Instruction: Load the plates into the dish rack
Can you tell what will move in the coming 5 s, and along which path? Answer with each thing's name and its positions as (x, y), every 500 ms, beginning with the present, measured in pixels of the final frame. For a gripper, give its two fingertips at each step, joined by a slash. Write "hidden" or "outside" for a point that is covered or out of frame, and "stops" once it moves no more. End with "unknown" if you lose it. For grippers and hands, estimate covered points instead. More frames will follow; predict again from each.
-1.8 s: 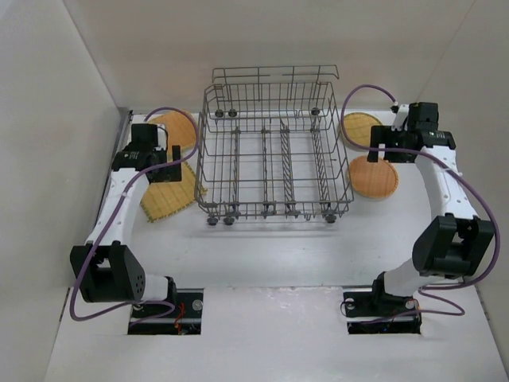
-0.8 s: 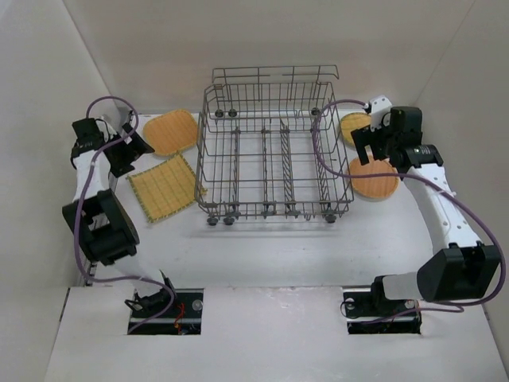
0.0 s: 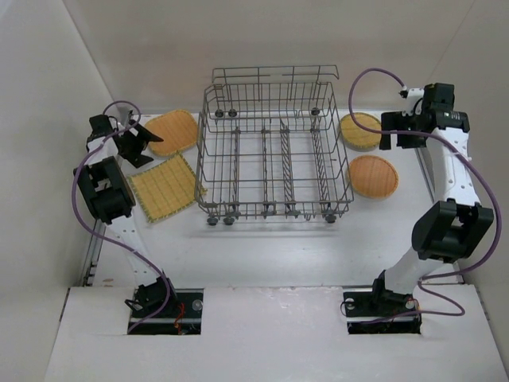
orange rounded-square woven plate: (170, 132) (170, 132) (170, 132) (172, 131) (176, 130) (172, 129) (143, 131) (148, 129) (146, 118) (166, 107) (199, 95)
robot's left gripper: (153, 158)/(162, 141) (152, 158)/(159, 141) (147, 148)/(154, 132) (159, 145)/(163, 129) (174, 141)/(174, 139) (163, 143)/(164, 141) (128, 136)/(130, 134) (132, 130)/(135, 129) (131, 108)/(134, 108) (151, 82)/(155, 83) (189, 70)/(192, 73)
robot's right gripper: (381, 147)/(410, 145) (381, 146)/(409, 145) (380, 150)/(407, 148) (377, 151)/(404, 149) (378, 150)/(405, 146) (370, 151)/(396, 146) (364, 148)/(389, 145) (357, 155)/(381, 152) (354, 155)/(376, 152) (351, 156)/(372, 153) (351, 158)/(372, 154)

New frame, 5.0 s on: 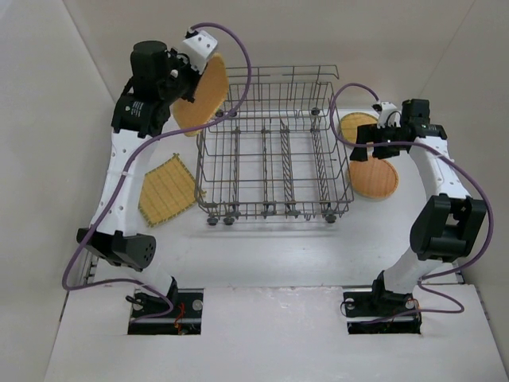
orange rounded-square woven plate: (200, 95) (222, 110) (236, 122) (241, 116) (247, 109) (247, 112) (244, 117) (244, 118) (246, 122) (248, 128) (250, 130)
robot's left gripper: (197, 73)/(200, 75) (234, 98)/(236, 101) (241, 105)/(242, 108) (248, 102)/(248, 106) (249, 94)/(250, 98) (248, 102)/(248, 105) (246, 104)/(246, 107) (246, 103)/(247, 106) (251, 110)/(251, 114) (252, 117)/(252, 122) (243, 116)/(246, 138)

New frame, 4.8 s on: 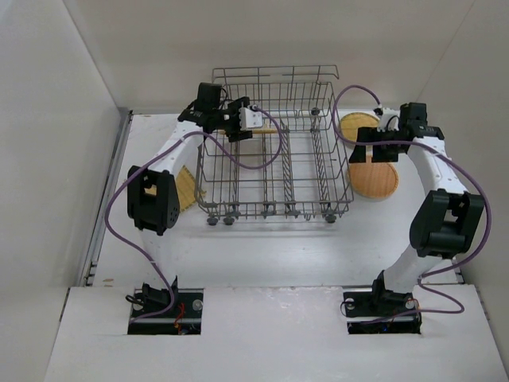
square yellow bamboo plate: (164, 190) (164, 190) (164, 190) (164, 190) (164, 190) (164, 190) (164, 190) (164, 190) (164, 190) (167, 182) (172, 169)
robot's left gripper: (250, 114)/(252, 133) (228, 94)/(238, 123) (120, 116)/(157, 120) (128, 205)/(147, 183) (136, 212)/(142, 191) (136, 222)/(140, 199) (149, 226)/(153, 202) (150, 230)/(155, 204) (151, 239)/(156, 213) (156, 215)/(157, 197) (160, 198)/(160, 194)
robot's right gripper: (350, 161)/(372, 161) (350, 159)/(372, 158) (339, 149)/(360, 144) (334, 151)/(355, 146) (342, 140)/(363, 135) (346, 120)/(368, 111) (352, 121)/(374, 113) (352, 122)/(374, 113) (348, 122)/(370, 113) stops

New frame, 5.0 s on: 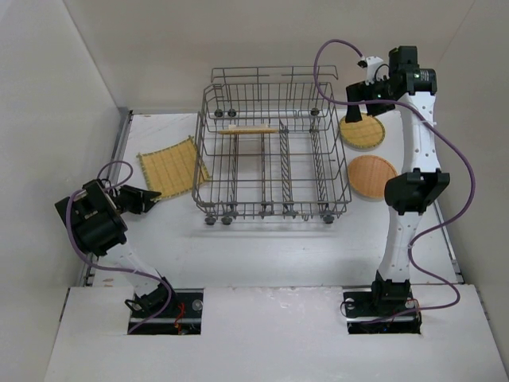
square yellow bamboo plate: (173, 169) (171, 164) (163, 163) (153, 147) (154, 132) (152, 107) (167, 88) (197, 100) (228, 111) (243, 122) (246, 135)
robot's left gripper: (160, 198)/(160, 194) (155, 188)/(156, 186) (144, 183)/(145, 181) (130, 163)/(132, 161) (126, 139)/(129, 137) (114, 113)/(116, 112) (132, 89)/(135, 88) (174, 91)/(177, 91) (198, 95)/(201, 95) (213, 102)/(216, 103) (227, 111)/(229, 113)
robot's right gripper: (346, 121)/(368, 113) (346, 124)/(369, 117) (341, 138)/(363, 132) (334, 145)/(355, 138) (327, 143)/(347, 136) (325, 143)/(344, 136) (324, 141)/(344, 134) (325, 145)/(344, 137) stops

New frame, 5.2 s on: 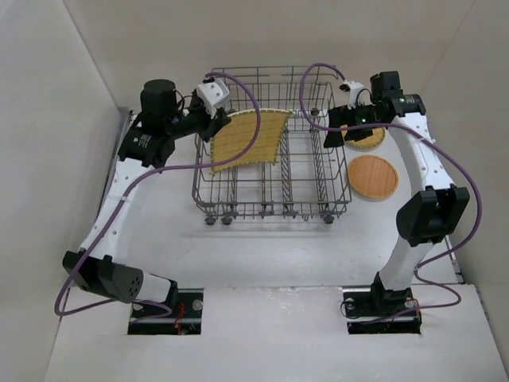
square yellow bamboo plate: (247, 139) (242, 131) (244, 124) (252, 132) (252, 134) (249, 136) (245, 141) (241, 153) (237, 161) (234, 163) (233, 163)
robot's left gripper: (229, 114)/(231, 117) (229, 98)/(231, 101) (231, 94)/(232, 97) (236, 101)/(238, 105) (240, 104)/(241, 107) (232, 104)/(233, 108) (235, 114)/(236, 117) (228, 126)/(232, 135) (215, 123)/(226, 142) (218, 118)/(229, 136) (203, 101)/(229, 117)
robot's right gripper: (324, 145)/(344, 139) (329, 147)/(350, 140) (332, 153)/(354, 146) (335, 159)/(357, 151) (337, 163)/(359, 154) (338, 165)/(360, 157) (332, 167)/(354, 158) (333, 167)/(355, 158) (332, 164)/(353, 155) (329, 159)/(350, 150) (352, 123)/(375, 111)

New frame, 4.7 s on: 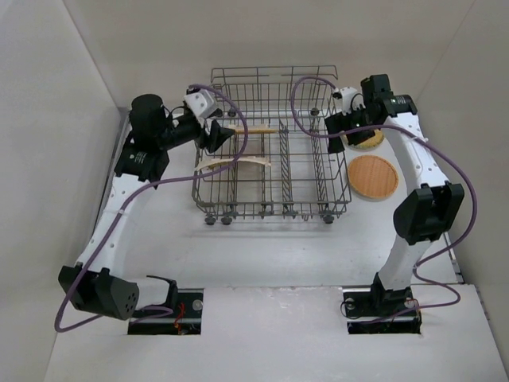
round yellow bamboo plate: (362, 131) (362, 131) (362, 131) (362, 131) (362, 131) (362, 131) (354, 127) (340, 126) (362, 113) (373, 113) (382, 89)
robot's left gripper: (222, 111)/(234, 129) (194, 107)/(222, 118) (160, 101)/(193, 106) (144, 115)/(176, 116) (152, 115)/(183, 117) (155, 115)/(186, 118) (152, 105)/(184, 109) (153, 104)/(185, 110) (165, 120)/(195, 126) (170, 131)/(199, 136) (174, 143)/(203, 146)
robot's right gripper: (330, 151)/(350, 142) (367, 117)/(396, 105) (396, 123)/(413, 129) (381, 120)/(389, 129) (380, 142)/(389, 151) (383, 138)/(392, 147) (368, 133)/(375, 143) (351, 138)/(352, 138) (374, 120)/(375, 121) (392, 115)/(393, 116) (405, 104)/(407, 104)

